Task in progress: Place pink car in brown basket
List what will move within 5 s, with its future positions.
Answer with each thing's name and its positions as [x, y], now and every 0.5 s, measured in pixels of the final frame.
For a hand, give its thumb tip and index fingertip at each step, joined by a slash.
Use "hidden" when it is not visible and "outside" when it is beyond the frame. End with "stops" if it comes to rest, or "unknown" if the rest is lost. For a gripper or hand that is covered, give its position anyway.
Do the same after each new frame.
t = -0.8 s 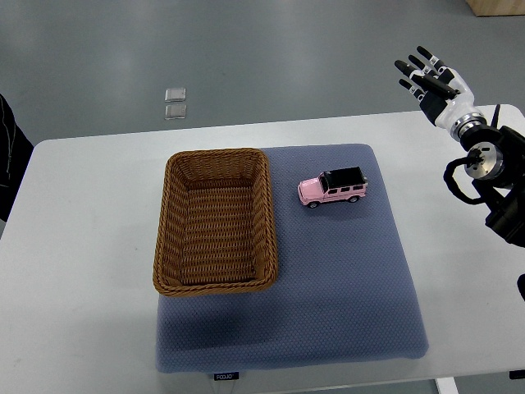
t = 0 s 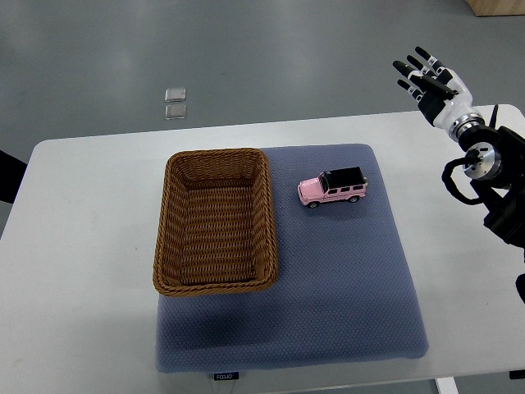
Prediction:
pink toy car: [333, 187] [333, 187] [333, 187] [333, 187] [333, 187] [333, 187] [333, 187] [332, 187] [297, 145] [252, 124] [221, 180]
black and white robot hand: [411, 77]/[395, 63] [416, 62]/[400, 49] [394, 57]/[393, 22] [363, 115]/[346, 67] [353, 163]/[319, 120] [352, 181]/[320, 144] [351, 198]/[320, 168] [347, 194]/[323, 173] [315, 152]/[290, 128] [273, 129]/[246, 104] [243, 183]/[213, 158]

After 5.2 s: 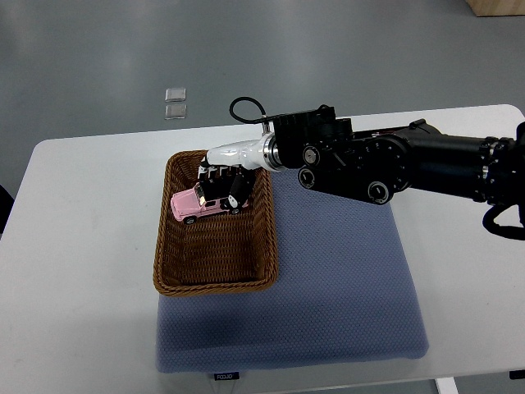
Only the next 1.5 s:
pink toy car: [209, 202] [218, 217] stops
black and white robot hand: [231, 204]/[200, 180] [237, 204]/[196, 171] [241, 152]/[212, 102] [339, 60]/[318, 36]

